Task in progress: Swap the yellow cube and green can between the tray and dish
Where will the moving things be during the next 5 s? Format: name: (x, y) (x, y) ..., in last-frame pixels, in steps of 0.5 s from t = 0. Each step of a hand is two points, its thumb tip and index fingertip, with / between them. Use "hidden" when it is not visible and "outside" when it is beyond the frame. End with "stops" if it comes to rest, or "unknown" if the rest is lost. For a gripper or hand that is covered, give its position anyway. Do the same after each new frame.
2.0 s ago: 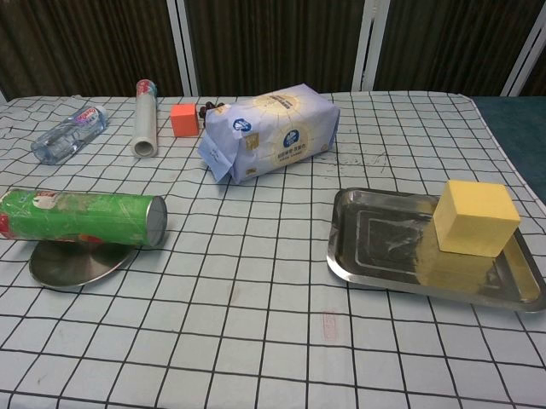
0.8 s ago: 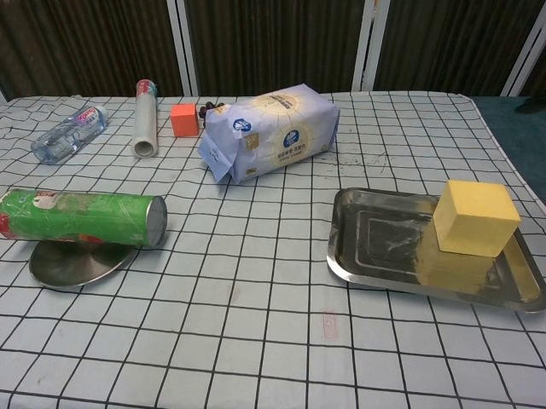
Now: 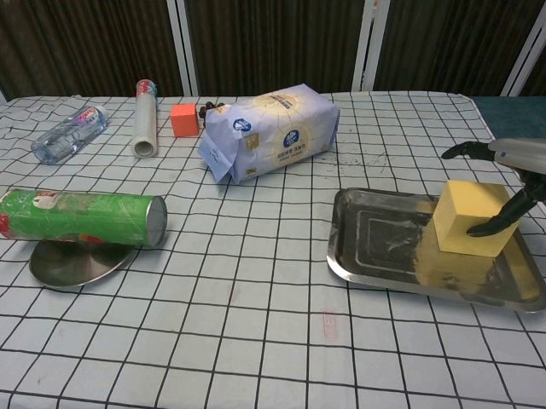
yellow cube: (475, 217) (468, 206) (387, 158) (261, 173) (220, 196) (201, 204) stops
green can: (80, 217) (80, 217) (80, 217) (80, 217) (80, 217) (80, 217) (80, 217) (81, 217) (84, 217) (87, 206) (102, 194)
left robot hand: outside outside outside outside outside outside outside outside (54, 246)/(99, 175) (71, 230)/(102, 172) (91, 218)/(101, 168)
right robot hand: (468, 232)/(443, 157) (462, 224)/(457, 174) (385, 178)/(380, 121) (256, 192)/(250, 141) (213, 214)/(210, 164) (243, 200)/(209, 110) (309, 177)/(263, 72) outside outside outside outside

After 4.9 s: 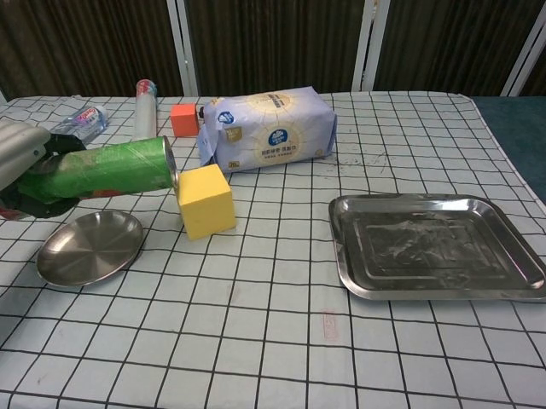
yellow cube: (204, 201) (204, 201) (204, 201) (204, 201) (204, 201) (203, 197) (202, 193) (152, 173) (106, 203) (84, 220) (85, 234)
green can: (85, 176) (167, 269) (188, 268) (185, 278) stops
left robot hand: (78, 199)/(84, 150) (146, 292)/(169, 239) (162, 297)/(202, 225) (156, 247)/(199, 166) (178, 225)/(216, 156) (192, 222)/(224, 159) (194, 218)/(222, 158) (141, 200)/(174, 134) (94, 231)/(131, 160) (69, 249)/(112, 174) (63, 257)/(108, 187)

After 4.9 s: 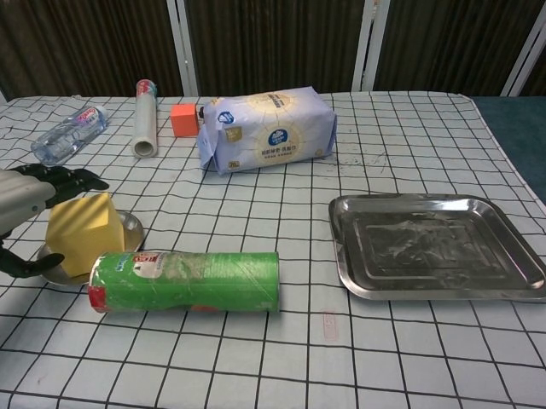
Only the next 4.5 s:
green can: (184, 282) (184, 282) (184, 282) (184, 282) (179, 289) (189, 255) (353, 209) (474, 183) (459, 220) (449, 239)
right robot hand: outside outside (383, 271)/(310, 175) (302, 303)/(240, 211) (213, 336)/(180, 260) (207, 285)/(196, 227) (369, 243)/(356, 182) (489, 219)/(469, 157) (496, 229)/(454, 146) outside

